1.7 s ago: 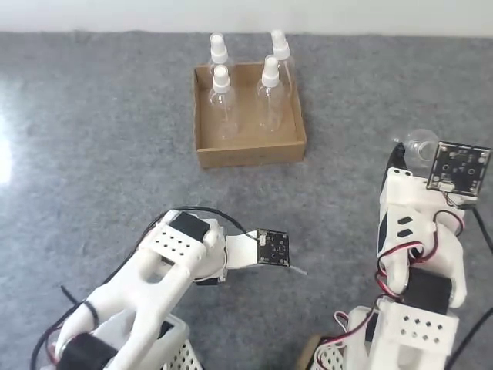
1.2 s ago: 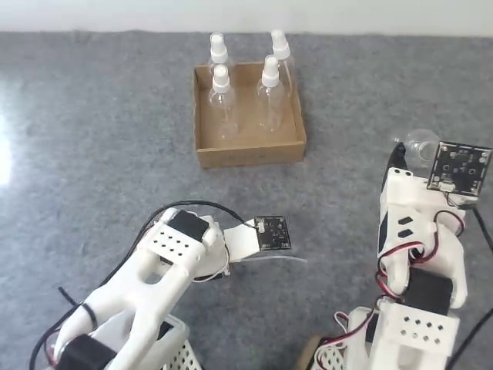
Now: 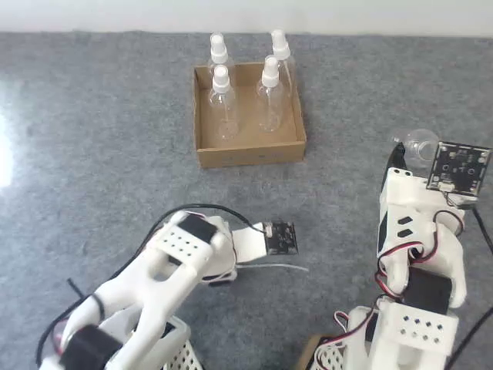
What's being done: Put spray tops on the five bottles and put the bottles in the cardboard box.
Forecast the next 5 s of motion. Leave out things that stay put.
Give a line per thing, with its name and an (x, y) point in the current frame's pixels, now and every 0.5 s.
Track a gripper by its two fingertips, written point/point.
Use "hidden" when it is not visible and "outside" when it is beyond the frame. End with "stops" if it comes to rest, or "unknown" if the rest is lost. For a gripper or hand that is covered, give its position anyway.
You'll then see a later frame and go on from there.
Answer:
white spray top with dip tube: (240, 266) (236, 247) (232, 229) (214, 202) (167, 176) (117, 165) (94, 162) (124, 156) (170, 147) (176, 148) (176, 148)
clear plastic bottle: (420, 150) (414, 148) (408, 147) (388, 147) (380, 147) (377, 148) (370, 147) stops
left gripper: (213, 259)/(216, 273) (208, 247)/(213, 260) (202, 235)/(210, 247) (192, 217)/(204, 225) (157, 196)/(171, 197) (121, 189)/(134, 183) (108, 184)/(121, 172) (110, 182)/(128, 164) (115, 181)/(139, 158) (109, 176)/(135, 154) (129, 164)/(164, 150)
right gripper: (401, 142)/(438, 150) (394, 141)/(433, 148) (388, 140)/(427, 147) (368, 142)/(407, 146) (361, 143)/(400, 146) (358, 144)/(397, 146) (350, 144)/(390, 146) stops

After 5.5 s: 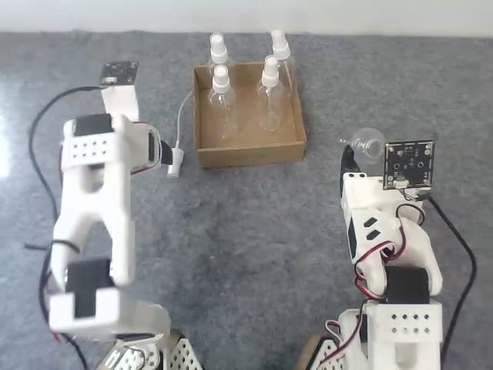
white spray top with dip tube: (176, 148) (176, 148) (176, 148) (162, 150) (153, 152) (157, 185) (159, 193) stops
left gripper: (135, 156)/(171, 158) (151, 152)/(184, 153) (156, 160)/(187, 162) (151, 160)/(173, 163) (151, 166)/(171, 163) (156, 193)/(169, 183) (159, 200)/(169, 186) (156, 197)/(166, 182) (152, 192)/(162, 179) (147, 179)/(157, 177) (142, 167)/(151, 175)

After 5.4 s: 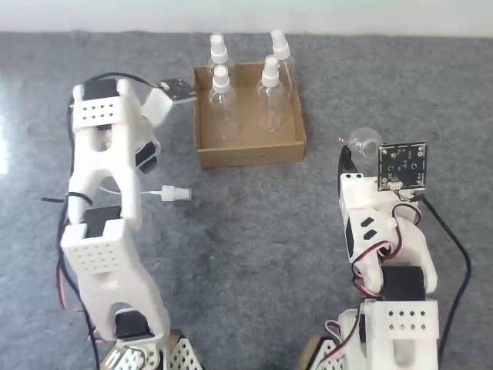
white spray top with dip tube: (161, 193) (161, 193) (161, 193) (162, 192) (165, 193) (165, 207) (164, 210) (165, 208) (166, 212) (169, 215) (171, 216)
left gripper: (139, 157)/(146, 173) (156, 166)/(163, 191) (163, 175)/(168, 200) (169, 182)/(173, 206) (171, 182)/(174, 206) (169, 197)/(171, 222) (170, 199)/(173, 227) (179, 198)/(178, 218) (181, 202)/(179, 222) (184, 205)/(182, 225) (187, 207)/(185, 228)

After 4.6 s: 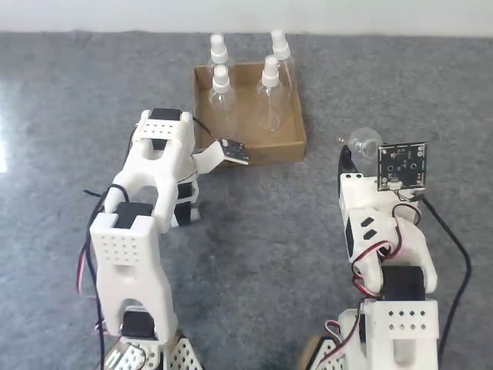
white spray top with dip tube: (169, 215) (171, 216) (172, 216) (172, 215) (178, 208) (187, 197) (194, 188) (189, 194) (184, 186) (178, 167) (173, 149)
clear plastic bottle: (364, 146) (364, 146) (364, 146) (364, 146) (364, 147) (363, 149) (360, 151) (347, 153) (328, 160) (306, 171) (284, 181)
left gripper: (185, 206)/(183, 226) (187, 207)/(186, 229) (190, 207)/(188, 229) (191, 208)/(188, 228) (193, 199)/(195, 216) (195, 184)/(206, 197) (196, 171)/(213, 179) (188, 163)/(207, 168) (180, 153)/(199, 155) (171, 142)/(191, 142) (163, 131)/(183, 128)
right gripper: (345, 145)/(384, 146) (345, 145)/(384, 146) (345, 145)/(384, 146) (345, 145)/(384, 146) (345, 146)/(383, 147) (344, 147)/(382, 149) (341, 149)/(379, 150) (327, 153)/(365, 151) (309, 162)/(346, 156) (289, 175)/(323, 163) (268, 188)/(300, 170)

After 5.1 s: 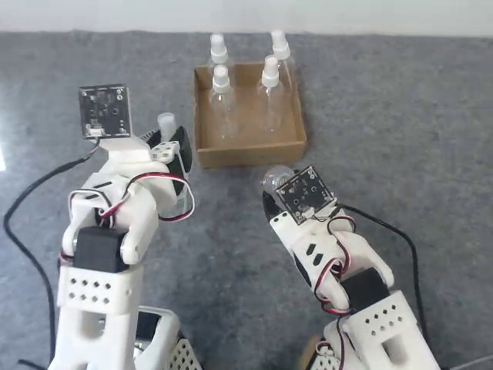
white spray top with dip tube: (172, 146) (199, 137) (226, 129) (253, 121) (259, 126) (264, 130) (269, 135) (273, 143) (288, 156) (296, 168) (296, 175)
clear plastic bottle: (280, 183) (279, 184) (279, 184) (279, 184) (279, 184) (279, 184) (280, 184) (286, 185) (292, 186) stops
left gripper: (161, 129)/(182, 126) (187, 119)/(210, 117) (212, 109)/(238, 108) (238, 99)/(266, 99) (245, 105)/(271, 105) (251, 110)/(276, 111) (257, 116)/(281, 118) (262, 125)/(285, 128) (279, 139)/(304, 146) (288, 144)/(313, 154) (281, 139)/(303, 147)
right gripper: (263, 190)/(296, 171) (263, 191)/(295, 171) (262, 192)/(295, 172) (261, 193)/(294, 172) (261, 193)/(294, 172) (262, 193)/(294, 172) (263, 194)/(295, 172) (268, 195)/(298, 171) (274, 194)/(304, 168) (276, 193)/(306, 168) (277, 193)/(308, 167)

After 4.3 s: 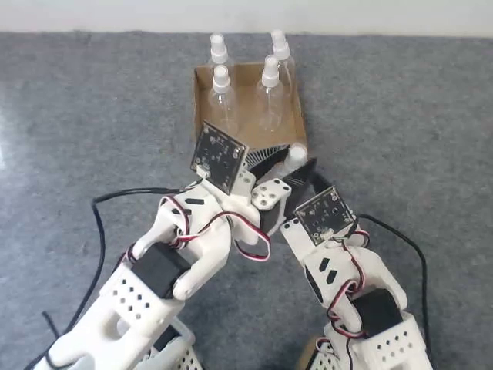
white spray top with dip tube: (297, 165) (296, 172) (295, 179) (296, 180) (292, 186) (290, 192) (290, 196) (289, 197) (288, 195) (289, 186) (292, 181)
clear plastic bottle: (293, 186) (295, 185) (296, 184) (297, 184) (294, 190) (293, 195) (293, 199) (291, 200) (292, 198) (294, 190) (297, 187)
left gripper: (290, 146)/(317, 157) (284, 141)/(307, 150) (277, 136)/(298, 143) (280, 133)/(299, 140) (280, 135)/(298, 142) (280, 133)/(299, 141) (282, 127)/(301, 136) (284, 127)/(302, 137) (278, 124)/(297, 134) (262, 116)/(281, 125) (171, 126)/(193, 130)
right gripper: (275, 193)/(306, 168) (276, 193)/(307, 167) (278, 192)/(309, 167) (278, 192)/(308, 167) (275, 199)/(305, 174) (274, 205)/(304, 179) (274, 208)/(304, 181) (271, 210)/(301, 183) (272, 207)/(302, 181) (276, 197)/(307, 173) (278, 193)/(311, 170)

